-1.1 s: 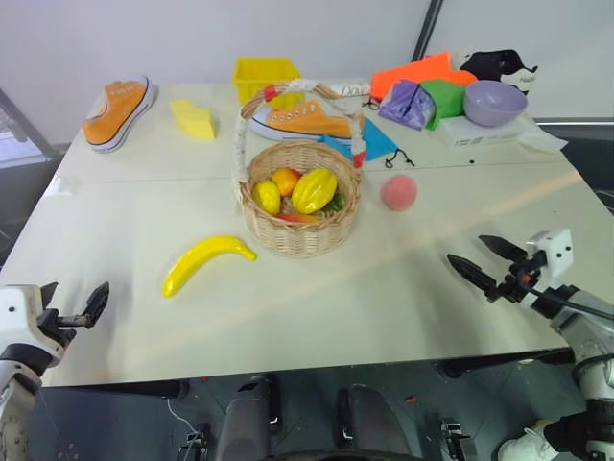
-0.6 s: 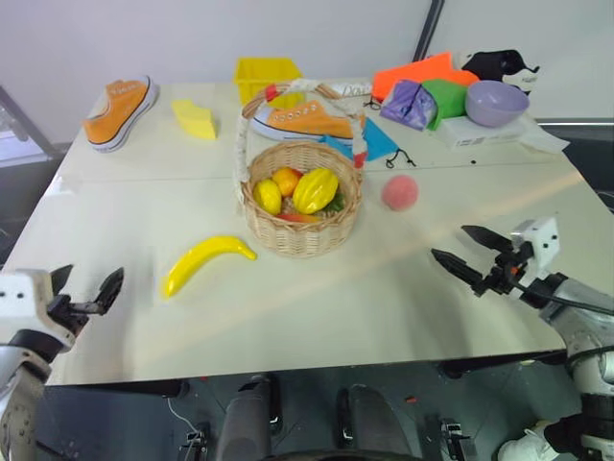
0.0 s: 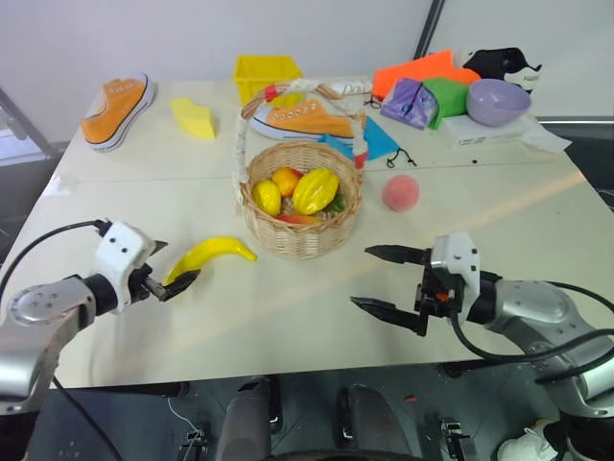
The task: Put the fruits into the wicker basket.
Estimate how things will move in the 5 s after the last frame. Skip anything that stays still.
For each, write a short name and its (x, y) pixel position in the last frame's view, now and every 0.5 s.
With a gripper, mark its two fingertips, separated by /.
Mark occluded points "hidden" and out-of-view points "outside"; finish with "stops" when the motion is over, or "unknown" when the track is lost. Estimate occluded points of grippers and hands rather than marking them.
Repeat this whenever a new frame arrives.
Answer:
yellow banana: (202, 256) (197, 250) (201, 204) (312, 160) (316, 202) (311, 201) (311, 201) (306, 200) (303, 200) (304, 200) (366, 192)
pink peach: (399, 192) (401, 192) (407, 194) (406, 194) (401, 193) (398, 192) (397, 187) (342, 186) (306, 180) (304, 194) (379, 188)
wicker basket: (300, 187) (302, 187) (308, 187) (307, 187) (303, 186) (300, 185) (300, 185) (297, 185) (296, 184) (298, 184) (366, 179)
left gripper: (169, 243)/(201, 270) (170, 258)/(188, 270) (169, 221)/(186, 233) (273, 156)/(288, 173) (264, 160)/(290, 186) (277, 211)/(299, 245) (291, 206)/(312, 241) (237, 208)/(259, 237) (231, 206)/(254, 235) (240, 206)/(263, 235) (252, 205)/(274, 234)
right gripper: (364, 250)/(349, 298) (368, 257)/(354, 305) (370, 253)/(358, 302) (379, 233)/(361, 276) (412, 195)/(380, 223) (414, 179)/(386, 188) (413, 182)/(389, 191) (358, 175)/(337, 203) (344, 154)/(317, 188) (361, 145)/(335, 166) (429, 143)/(408, 150)

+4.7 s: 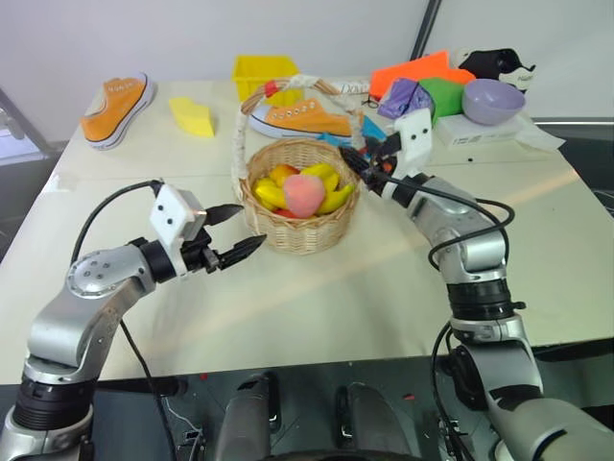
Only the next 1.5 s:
yellow banana: (305, 201) (406, 186) (486, 174) (484, 175)
pink peach: (303, 194) (430, 184) (530, 178) (529, 183)
wicker basket: (298, 184) (411, 175) (501, 169) (500, 171)
left gripper: (245, 206)/(268, 235) (257, 204)/(279, 233) (251, 208)/(273, 234) (186, 231)/(214, 246)
right gripper: (363, 137)/(339, 146) (473, 146)/(455, 152) (556, 166)/(538, 171) (533, 214)/(497, 230)

